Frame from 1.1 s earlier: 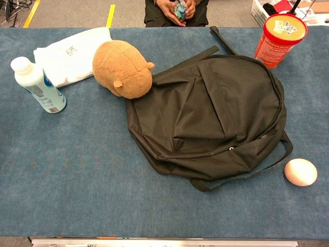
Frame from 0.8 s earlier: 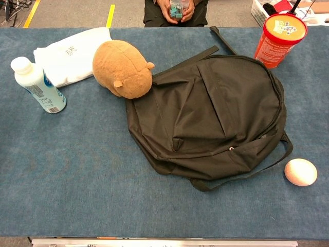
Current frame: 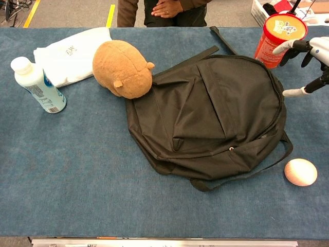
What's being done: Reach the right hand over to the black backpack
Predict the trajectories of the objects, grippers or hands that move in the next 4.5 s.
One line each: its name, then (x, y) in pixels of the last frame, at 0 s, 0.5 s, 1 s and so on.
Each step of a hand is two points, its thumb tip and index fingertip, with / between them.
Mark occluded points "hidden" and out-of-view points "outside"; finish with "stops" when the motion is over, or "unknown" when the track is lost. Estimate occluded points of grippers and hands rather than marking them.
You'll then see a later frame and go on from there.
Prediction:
white five-fingered robot hand: (283, 94)/(273, 52) (270, 102)/(260, 68) (266, 105)/(256, 73) (261, 108)/(251, 77) (258, 108)/(248, 76) (254, 111)/(244, 78) (253, 108)/(242, 76) (255, 104)/(246, 69) (310, 78)/(313, 31) outside
human hand on the left: outside outside outside (164, 20)/(164, 24) (181, 15)/(184, 21) (181, 15)/(186, 21) (158, 10)/(162, 16) outside outside outside
human hand on the right: (157, 4)/(153, 9) (159, 3)/(154, 10) (162, 3)/(157, 9) (170, 4)/(168, 12) (177, 4)/(179, 16) outside outside (146, 0)/(143, 4) stops

